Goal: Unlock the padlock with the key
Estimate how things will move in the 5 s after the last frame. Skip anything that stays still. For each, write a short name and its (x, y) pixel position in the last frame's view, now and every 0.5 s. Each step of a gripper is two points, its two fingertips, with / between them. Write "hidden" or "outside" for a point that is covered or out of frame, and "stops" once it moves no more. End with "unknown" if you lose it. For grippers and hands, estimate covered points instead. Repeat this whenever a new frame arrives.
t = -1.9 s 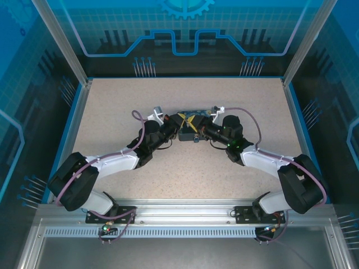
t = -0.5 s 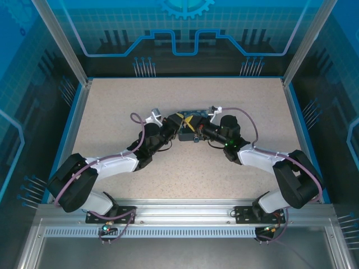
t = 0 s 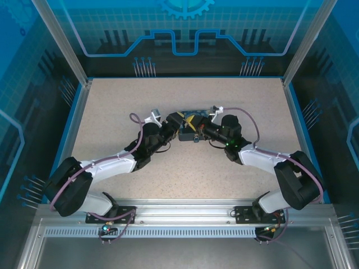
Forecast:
small silver key: (185, 120) (182, 120) (193, 123) (191, 124) (190, 123) (190, 122) (190, 122) (190, 122) (194, 119) (201, 114) (201, 108)
robot's left gripper: (179, 123)/(182, 115) (173, 127)/(180, 121) (187, 126)/(191, 121) (189, 120)/(189, 120) (189, 119)/(189, 119) (189, 119)/(189, 118) (189, 118)/(189, 118) (189, 117)/(189, 117) (185, 121)/(189, 113) (171, 130)/(184, 123) (184, 150)/(199, 153)
robot's right gripper: (188, 119)/(188, 119) (204, 118)/(204, 118) (196, 123)/(196, 123) (193, 123)/(193, 123) (193, 122)/(193, 124) (192, 122)/(192, 124) (192, 122)/(192, 123) (193, 122)/(193, 123) (195, 121)/(195, 121) (208, 108)/(208, 108) (203, 109)/(203, 109)

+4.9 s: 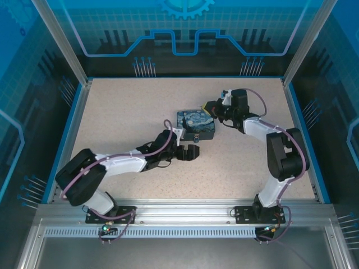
robot's left gripper: (182, 148)/(198, 150) (191, 144)/(206, 149) (189, 138)/(205, 142) (195, 134)/(209, 137) (195, 134)/(205, 134) (197, 135)/(206, 136) (197, 134)/(204, 133) (195, 134)/(202, 133) (195, 135)/(199, 134) stops
robot's right gripper: (203, 107)/(203, 107) (202, 112)/(202, 112) stops

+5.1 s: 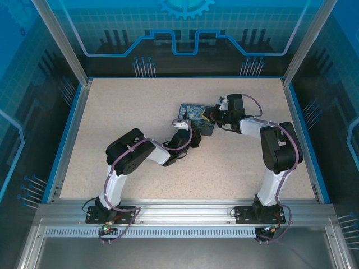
small padlock: hidden hidden hidden (194, 132) (193, 129) (192, 126) stops
small silver key: (201, 114) (201, 114) (203, 109) (208, 128) (205, 137) (200, 136) (199, 134) (198, 132) stops
robot's left gripper: (195, 134)/(198, 134) (196, 134)/(197, 134) (196, 138)/(197, 137) (194, 137)/(195, 136) (194, 132)/(194, 131) (192, 128)/(192, 127) stops
robot's right gripper: (202, 115)/(202, 115) (202, 115)/(202, 115) (205, 110)/(205, 110) (211, 127)/(211, 128) (207, 140)/(207, 140) (203, 137)/(203, 137) (202, 135)/(202, 135) (201, 132)/(201, 132) stops

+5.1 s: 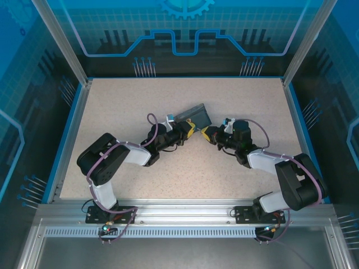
blue Starry Night tin box: (192, 120) (193, 120) (193, 120) (193, 120) (193, 120) (193, 120) (192, 120) (192, 119) (189, 118) (185, 116) (183, 114)
small silver key: (199, 130) (200, 131) (201, 131) (200, 131) (199, 130) (199, 132) (198, 131) (197, 129) (195, 128) (193, 128) (192, 127)
robot's right gripper: (203, 131)/(203, 131) (202, 129)/(202, 129) (203, 132)/(203, 132) (204, 131)/(204, 131) (202, 130)/(202, 131) (203, 133)/(203, 133) (202, 131)/(202, 131) (200, 130)/(200, 130) (197, 128)/(197, 128) (196, 128)/(196, 128) (193, 127)/(193, 127)

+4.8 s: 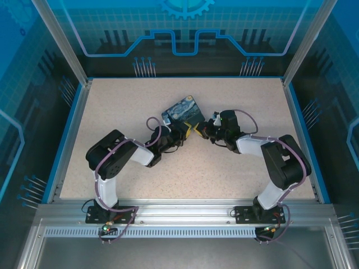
blue Starry Night tin box: (184, 115) (182, 113) (184, 115) (186, 118) (188, 120) (188, 122) (187, 125) (187, 126) stops
robot's right gripper: (194, 128)/(194, 128) (193, 127)/(193, 127) (192, 126)/(192, 126) (190, 125)/(193, 128) (193, 125)/(199, 131) (198, 133)/(207, 131) (199, 135)/(204, 131) (193, 140)/(198, 135) stops

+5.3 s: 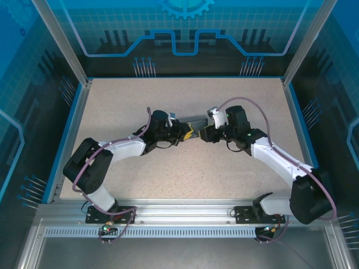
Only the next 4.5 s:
small padlock: (192, 130) (192, 130) (192, 130) (191, 131) (191, 131) (191, 131) (190, 131) (192, 130) (191, 133) (190, 138)
small silver key: (198, 133) (194, 134) (192, 132) (192, 133) (192, 133) (191, 133) (191, 133) (193, 133) (193, 136) (192, 140)
robot's left gripper: (192, 132)/(192, 131) (192, 132)/(192, 131) (191, 133)/(192, 132) (191, 134)/(192, 133) (191, 134)/(192, 132) (191, 133)/(191, 132) (190, 133)/(191, 132) (190, 132)/(191, 131) (191, 132)/(192, 130) (189, 139)/(190, 138)
robot's right gripper: (199, 132)/(204, 130) (196, 137)/(200, 134) (194, 135)/(198, 131) (195, 137)/(199, 133) (195, 140)/(199, 136) (194, 139)/(197, 136) (193, 137)/(194, 136) (194, 136)/(194, 135) (193, 135)/(196, 134) (195, 138)/(200, 138)

